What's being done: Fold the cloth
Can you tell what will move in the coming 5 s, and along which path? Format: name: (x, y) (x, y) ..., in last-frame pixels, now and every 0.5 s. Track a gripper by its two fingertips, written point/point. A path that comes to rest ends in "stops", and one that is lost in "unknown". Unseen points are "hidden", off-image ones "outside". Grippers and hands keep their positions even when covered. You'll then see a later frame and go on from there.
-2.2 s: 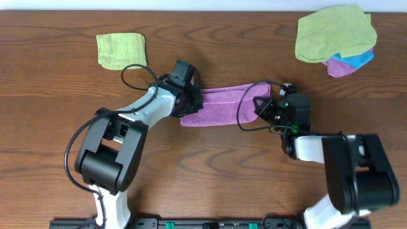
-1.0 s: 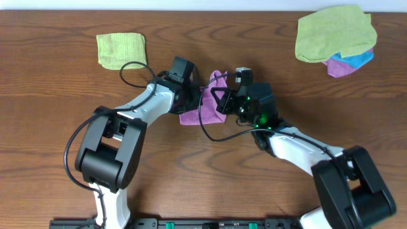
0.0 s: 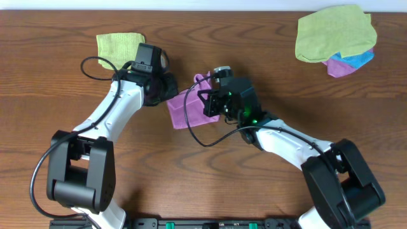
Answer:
purple cloth: (193, 104) (189, 107) (183, 111) (178, 115) (174, 119) (176, 119) (176, 119) (176, 119) (176, 119) (178, 119) (180, 117)
robot's left gripper: (172, 91)/(173, 91) (160, 88)/(161, 88) (144, 86)/(145, 85) (130, 81)/(131, 81) (126, 84)/(134, 79) (117, 93)/(141, 78) (127, 100)/(149, 84) (137, 117)/(157, 100) (149, 139)/(166, 122) (165, 143)/(176, 123) (171, 137)/(176, 131)
robot's right gripper: (198, 93)/(198, 93) (189, 98)/(189, 98) (172, 111)/(176, 109) (157, 133)/(165, 126) (158, 135)/(170, 125) (213, 111)/(238, 100) (268, 132)/(298, 127) (272, 163)/(301, 162) stops

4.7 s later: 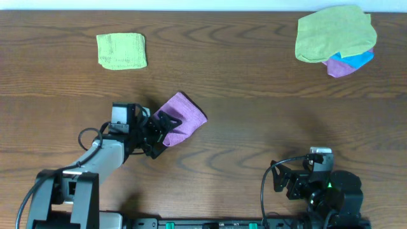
purple cloth: (179, 119) (180, 116) (183, 108) (183, 89) (161, 52) (145, 19) (124, 15) (116, 18) (117, 25) (120, 33) (120, 37)
robot's left gripper: (170, 142)/(181, 123) (170, 134)/(175, 128) (172, 126)/(173, 125) (177, 88)/(177, 87) (154, 36)/(154, 36) (138, 1)/(138, 0) outside outside (114, 11)/(115, 10) (124, 23)/(124, 23) (123, 36)/(123, 36)

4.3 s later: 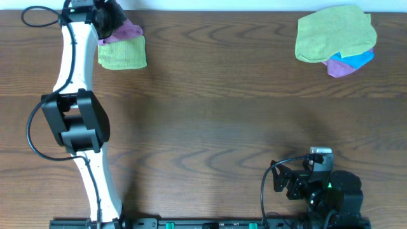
purple cloth: (120, 31) (120, 35) (121, 40) (121, 44) (120, 46) (120, 47) (120, 48) stops
robot's left gripper: (120, 19)/(120, 18) (123, 32)/(124, 31) (120, 41)/(121, 40) (116, 46)/(123, 43) (108, 50)/(115, 46) (100, 55)/(109, 52) (107, 49)/(108, 49) (122, 39)/(122, 39) (122, 52)/(122, 52) (112, 34)/(113, 34) (95, 48)/(123, 39)

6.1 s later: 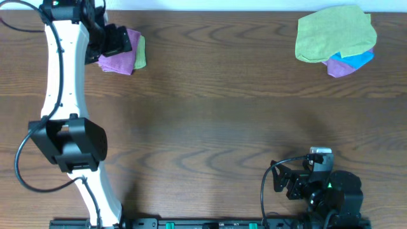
robot's left gripper: (100, 56)/(130, 48) (102, 63)/(134, 57) (102, 114)/(133, 108) (105, 148)/(135, 143) (103, 150)/(134, 146) (100, 147)/(132, 144) stops
robot's right gripper: (272, 163)/(302, 162) (272, 163)/(302, 162) (273, 162)/(302, 162) (273, 162)/(302, 162) (273, 162)/(302, 162) (273, 162)/(302, 162) (273, 162)/(302, 162) (273, 163)/(302, 163) (279, 159)/(311, 158) (275, 163)/(307, 157) (276, 162)/(308, 156)

